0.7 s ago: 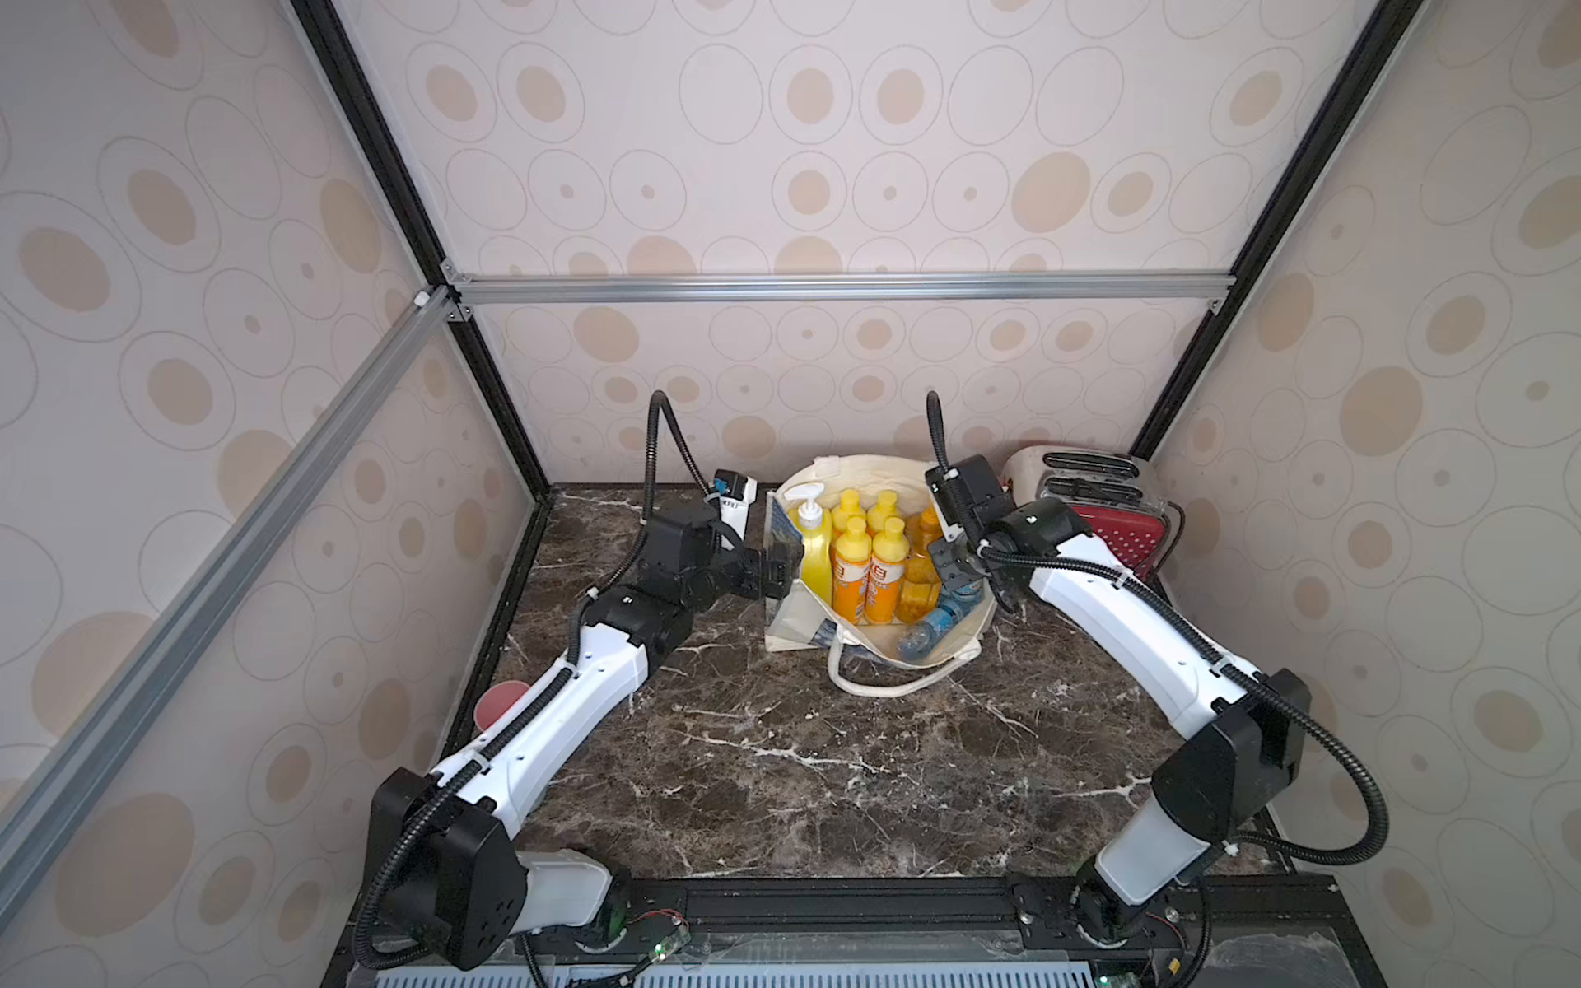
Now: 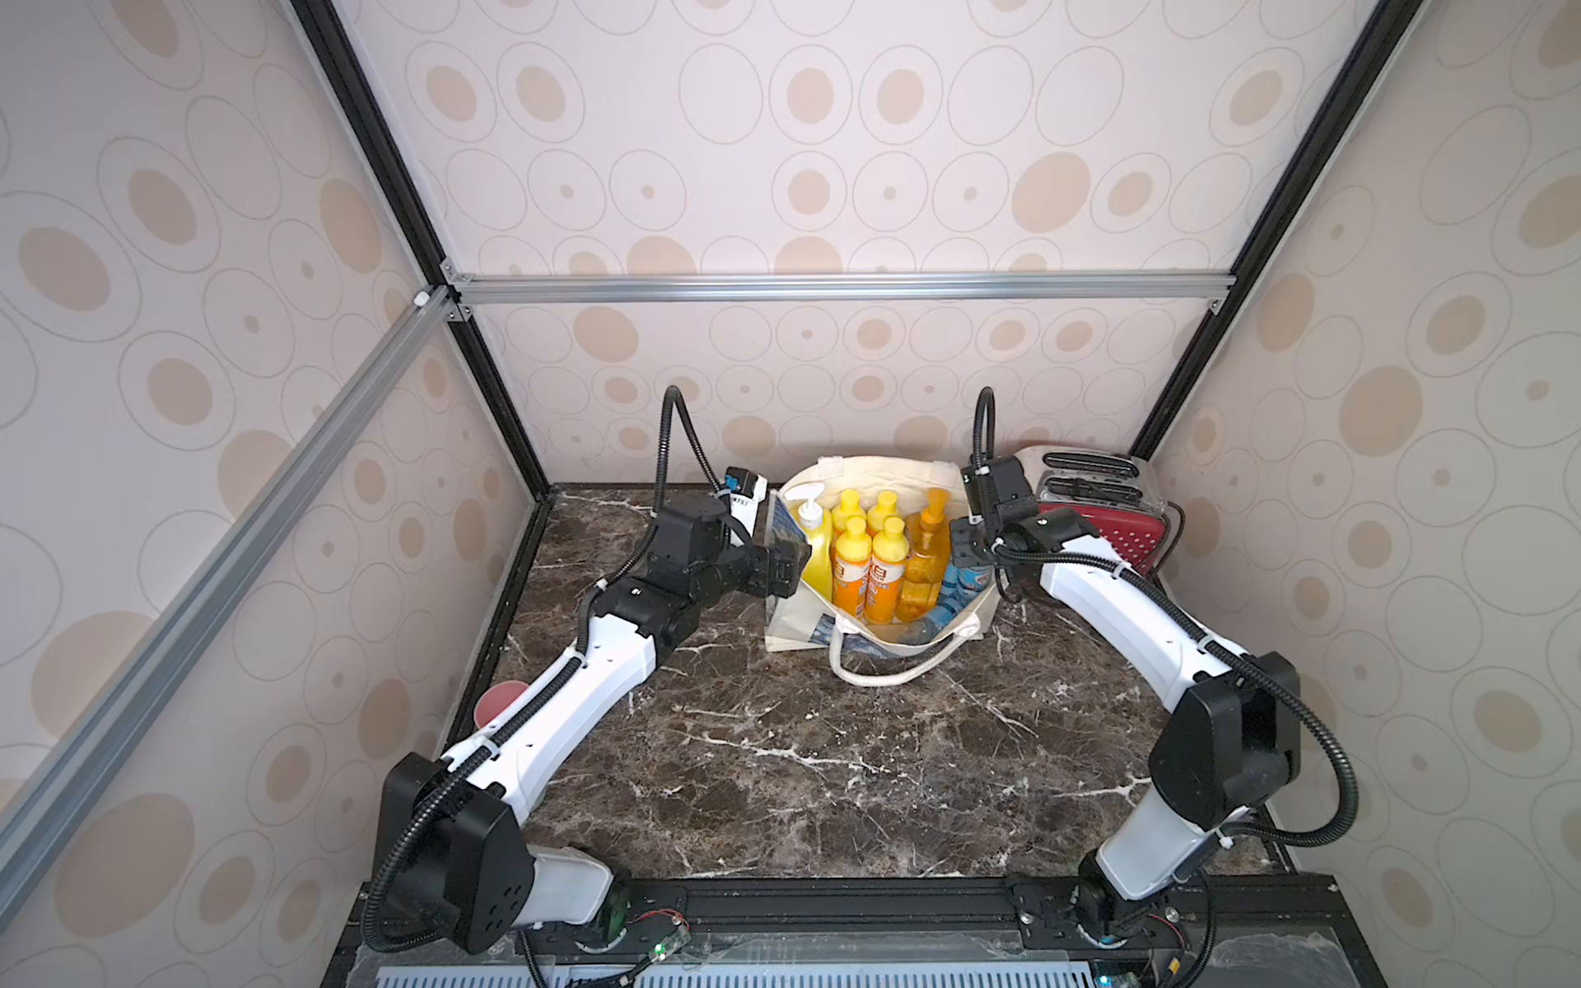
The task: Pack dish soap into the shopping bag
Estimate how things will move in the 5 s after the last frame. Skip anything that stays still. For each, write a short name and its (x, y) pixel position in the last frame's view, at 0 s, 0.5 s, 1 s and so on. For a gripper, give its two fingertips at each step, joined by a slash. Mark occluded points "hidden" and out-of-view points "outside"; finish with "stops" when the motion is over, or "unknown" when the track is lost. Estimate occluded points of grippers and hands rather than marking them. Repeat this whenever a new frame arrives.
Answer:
clear bottle with blue label: (951, 603) (933, 608) (915, 613) (897, 617) (895, 634) (893, 650) (894, 658) (894, 658) (892, 657) (890, 643) hidden
robot's left gripper: (750, 535)/(809, 551) (751, 535)/(809, 551) (758, 539)/(816, 556) (758, 542)/(816, 559) (757, 544)/(816, 558) (760, 555)/(819, 562) (775, 578)/(836, 590) (783, 580)/(845, 595) (786, 548)/(848, 559) (812, 562)/(814, 563) (770, 532)/(773, 532)
robot's right gripper: (972, 533)/(988, 532) (970, 529)/(985, 527) (932, 554)/(945, 552) (896, 558)/(909, 555) (885, 582)/(898, 578) (894, 592)/(928, 580) (946, 618)/(972, 610) (969, 639)/(1002, 629) (960, 621)/(1000, 615) (970, 597)/(972, 596) (996, 548)/(997, 548)

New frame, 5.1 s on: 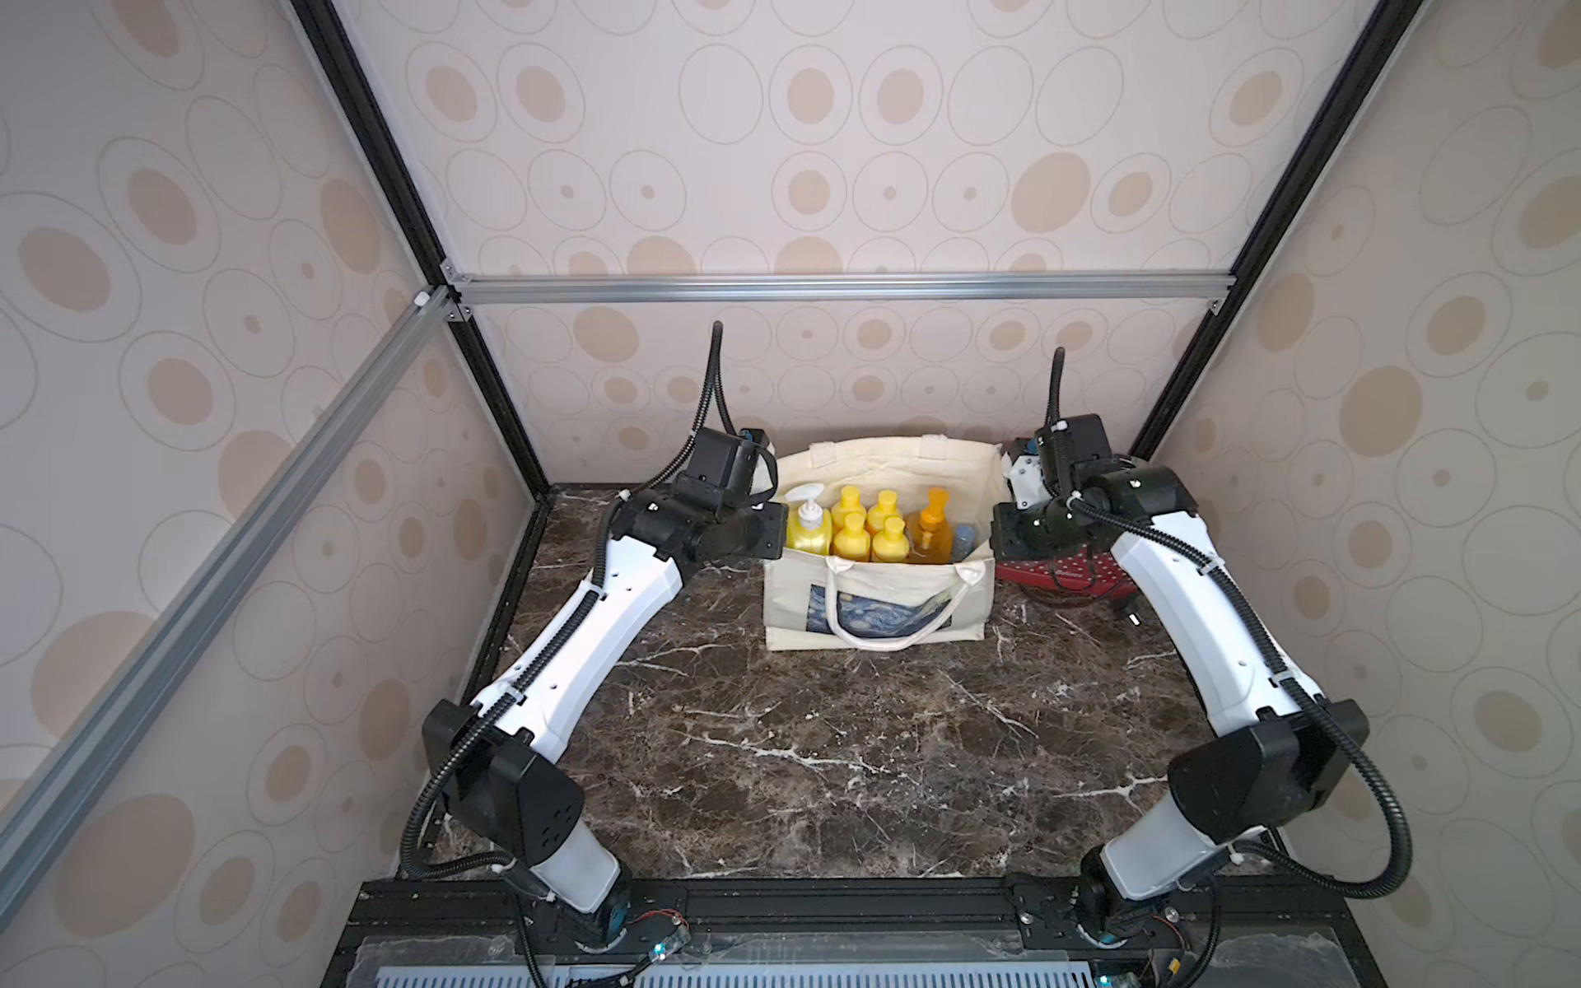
robot's left gripper: (769, 525)/(771, 525) (767, 501)/(775, 502) (637, 482)/(716, 482) (562, 614)/(628, 603) (559, 647)/(623, 634) (585, 620)/(648, 615) stops
robot's right gripper: (996, 536)/(998, 536) (992, 502)/(1008, 502) (1037, 482)/(1105, 481) (1044, 598)/(1110, 605) (1045, 607)/(1108, 613) (1013, 622)/(1069, 620) (1009, 618)/(1067, 615) stops

